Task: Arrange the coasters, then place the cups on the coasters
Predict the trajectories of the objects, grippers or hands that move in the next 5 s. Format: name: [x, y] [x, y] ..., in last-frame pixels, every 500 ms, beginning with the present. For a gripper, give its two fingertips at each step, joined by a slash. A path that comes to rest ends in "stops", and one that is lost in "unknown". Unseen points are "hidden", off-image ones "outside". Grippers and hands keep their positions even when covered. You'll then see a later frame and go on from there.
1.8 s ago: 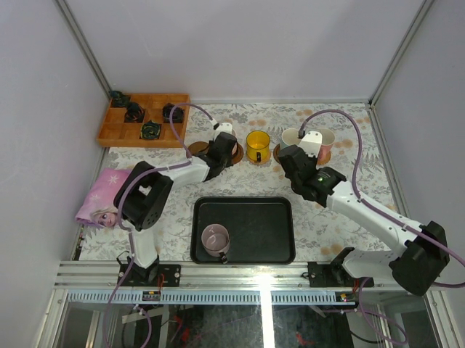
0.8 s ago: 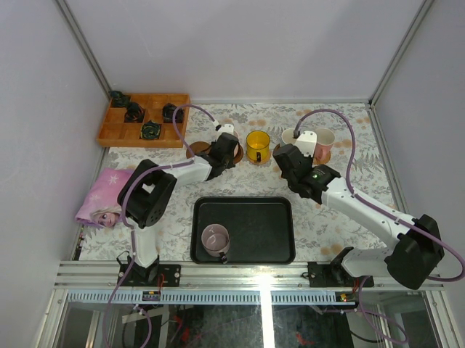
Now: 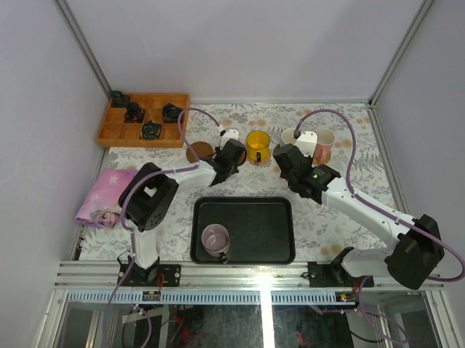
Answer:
robot's left gripper: [226, 163]/[228, 163] [223, 161]/[226, 161] [225, 160]/[227, 160] [217, 166]/[229, 166] [206, 156]/[231, 155] [190, 188]/[216, 186] [197, 228]/[223, 227] [206, 246]/[211, 245] [206, 255]/[206, 255] [199, 254]/[200, 253] [200, 232]/[202, 231]
robot's right gripper: [289, 167]/[299, 168] [288, 167]/[298, 168] [288, 167]/[298, 168] [287, 168]/[298, 169] [287, 168]/[298, 169] [285, 163]/[297, 164] [282, 162]/[295, 163] [280, 162]/[293, 163] [277, 165]/[291, 165] stops

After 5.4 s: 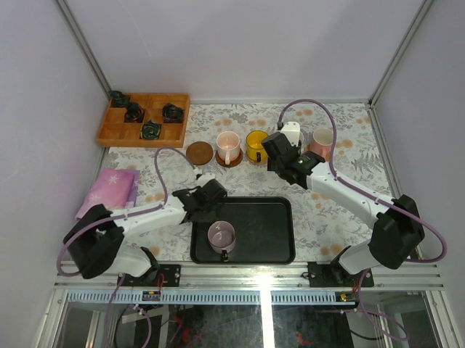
mauve mug with black handle: [222, 239] [222, 239] [222, 239] [222, 239] [221, 236] [218, 222] [214, 214] [213, 210] [213, 206] [207, 195] [196, 167]
robot's left gripper: [210, 216]/[212, 216] [223, 190]/[232, 191] [200, 198]/[224, 199] [204, 229]/[229, 233] [203, 243]/[228, 249] [202, 237]/[217, 240] [201, 224]/[215, 226] [205, 220]/[214, 221] [209, 220]/[212, 220] [207, 209]/[210, 209] [189, 178]/[192, 177]
robot's right gripper: [275, 161]/[289, 162] [276, 162]/[290, 162] [278, 162]/[292, 163] [276, 164]/[291, 165] [276, 165]/[290, 166] [276, 165]/[291, 166] [276, 166]/[291, 167] [275, 166]/[289, 166] [275, 166]/[289, 167] [282, 167]/[295, 168] [290, 162]/[299, 163]

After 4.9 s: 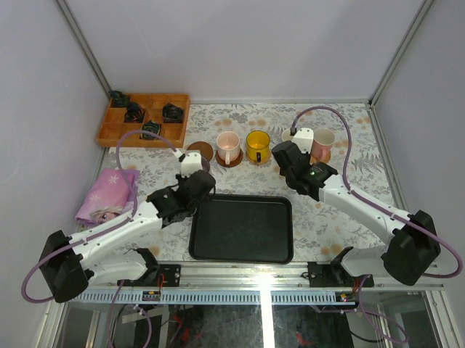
mauve mug with black handle: [198, 172] [190, 156] [191, 144] [196, 142] [196, 143] [196, 145] stops
robot's left gripper: [196, 186]/[199, 186] [185, 162]/[188, 161] [189, 156]/[192, 156] [194, 152]/[196, 152] [193, 154]/[195, 154] [192, 158]/[194, 158] stops

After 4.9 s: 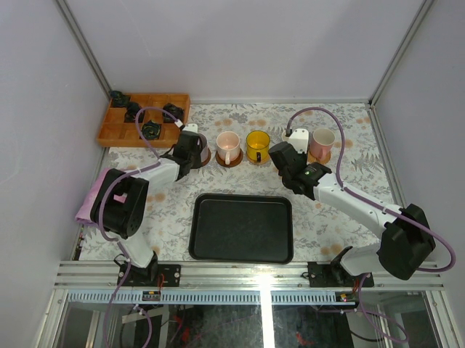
robot's left gripper: [193, 159]/[196, 159] [191, 160]/[197, 160] [182, 163]/[195, 162] [177, 162]/[192, 161] [174, 155]/[195, 152] [190, 177]/[207, 176] [193, 184]/[210, 183] [194, 192]/[212, 191] [191, 188]/[210, 187] [175, 161]/[199, 154] [133, 162]/[158, 149]
robot's right gripper: [288, 164]/[297, 164] [287, 164]/[297, 165] [286, 165]/[296, 165] [286, 165]/[296, 165] [289, 163]/[299, 164] [290, 171]/[298, 172] [290, 173]/[299, 174] [290, 173]/[298, 175] [290, 173]/[298, 175] [308, 162]/[320, 165] [353, 153]/[364, 161]

